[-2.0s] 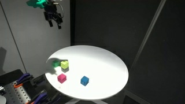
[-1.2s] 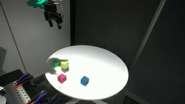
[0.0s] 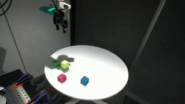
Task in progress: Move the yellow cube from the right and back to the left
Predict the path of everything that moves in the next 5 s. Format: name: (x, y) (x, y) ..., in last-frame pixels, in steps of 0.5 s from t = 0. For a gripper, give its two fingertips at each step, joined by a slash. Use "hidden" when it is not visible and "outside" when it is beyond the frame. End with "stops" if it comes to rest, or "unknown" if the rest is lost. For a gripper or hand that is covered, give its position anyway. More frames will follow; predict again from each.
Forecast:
gripper: (64, 33)/(58, 30) (66, 37)/(61, 34) (67, 42)/(62, 39) (67, 45)/(62, 42) (69, 49)/(63, 47) (69, 51)/(63, 49) (67, 54)/(62, 51) (67, 56)/(61, 53) (67, 56)/(61, 53) (67, 57)/(61, 54) (68, 58)/(62, 55)

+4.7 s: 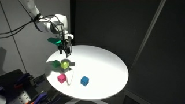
yellow cube: (65, 64) (65, 64) (65, 64) (65, 64) (65, 64) (65, 65) (65, 65) (65, 64) (67, 63) (70, 65) (72, 67)
gripper: (67, 57)/(61, 54) (68, 59)/(62, 56) (68, 61)/(62, 58) (68, 63)/(62, 60) (68, 64)/(62, 61) (67, 65)/(63, 63) (66, 65)/(63, 63) (66, 64)/(63, 62) (68, 63)/(65, 61) (72, 64)/(69, 62) (74, 67)/(71, 64)

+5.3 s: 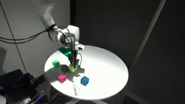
yellow cube: (73, 68) (73, 70) (74, 72) (74, 73) stops
gripper: (75, 68)/(72, 65) (74, 71)/(71, 68) (75, 72)/(72, 70) (76, 73)/(72, 70) (77, 73)/(71, 69) (77, 72)/(71, 68) (76, 71)/(71, 66) (76, 71)/(71, 66) stops

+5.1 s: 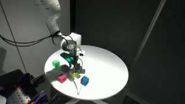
yellow cube: (73, 74) (73, 74) (73, 74) (73, 74) (74, 74) (75, 74) (75, 73) (75, 70) (74, 67) (72, 65) (70, 64)
gripper: (76, 72)/(71, 68) (77, 71)/(72, 67) (78, 72)/(72, 67) (77, 74)/(72, 69) (77, 74)/(73, 71) (78, 73)/(75, 71) (78, 72)/(75, 70) (78, 70)/(74, 67) (77, 66)/(73, 64) (76, 64)/(72, 62) (73, 63)/(69, 61)

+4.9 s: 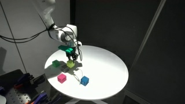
yellow cube: (71, 64) (68, 63) (66, 63) (65, 63) (64, 63) (64, 64) stops
gripper: (74, 63)/(70, 61) (71, 63)/(67, 61) (69, 62)/(65, 60) (68, 62)/(64, 60) (67, 62)/(63, 60) (67, 63)/(63, 61) (68, 63)/(62, 60) (69, 64)/(62, 61) (69, 62)/(62, 59) (69, 60)/(63, 57) (69, 57)/(62, 54)

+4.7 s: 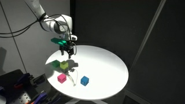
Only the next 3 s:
gripper: (69, 59)/(63, 55) (68, 57)/(61, 53) (66, 55)/(59, 52) (64, 53)/(58, 49) (65, 52)/(59, 48) stops

